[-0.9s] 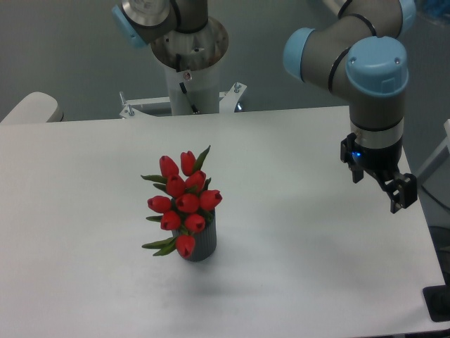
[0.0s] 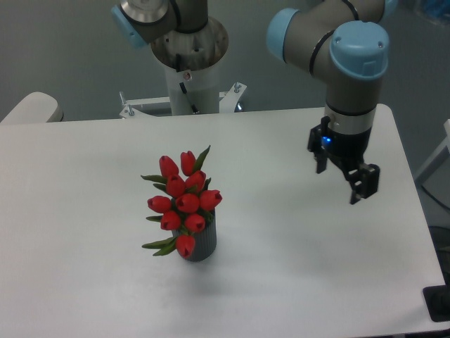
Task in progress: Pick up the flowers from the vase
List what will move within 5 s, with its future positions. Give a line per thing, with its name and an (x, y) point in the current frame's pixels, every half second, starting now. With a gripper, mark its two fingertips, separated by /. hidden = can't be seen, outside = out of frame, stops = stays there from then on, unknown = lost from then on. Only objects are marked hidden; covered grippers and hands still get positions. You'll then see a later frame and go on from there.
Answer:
gripper: (354, 199)/(322, 171) (306, 201)/(273, 174) (275, 199)/(241, 171) (252, 198)/(218, 169) (227, 209)/(196, 178) (216, 216)/(187, 185) (209, 221)/(181, 190) (202, 222)/(180, 196) (196, 217)/(186, 206) (197, 216)/(188, 206) (196, 211)/(186, 201)

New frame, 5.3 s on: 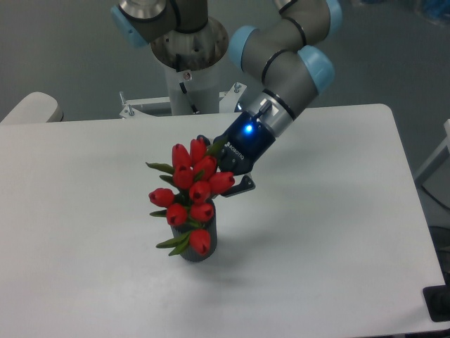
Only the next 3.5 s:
red tulip bouquet: (192, 196) (198, 180) (204, 162) (209, 137) (245, 120) (343, 165) (387, 197) (401, 213)
gripper: (197, 205)/(187, 194) (201, 193)/(189, 182) (208, 180)/(195, 169) (206, 157)/(191, 146) (238, 145)/(221, 133) (328, 184)/(311, 174) (378, 221)/(361, 212) (386, 225)/(368, 216)

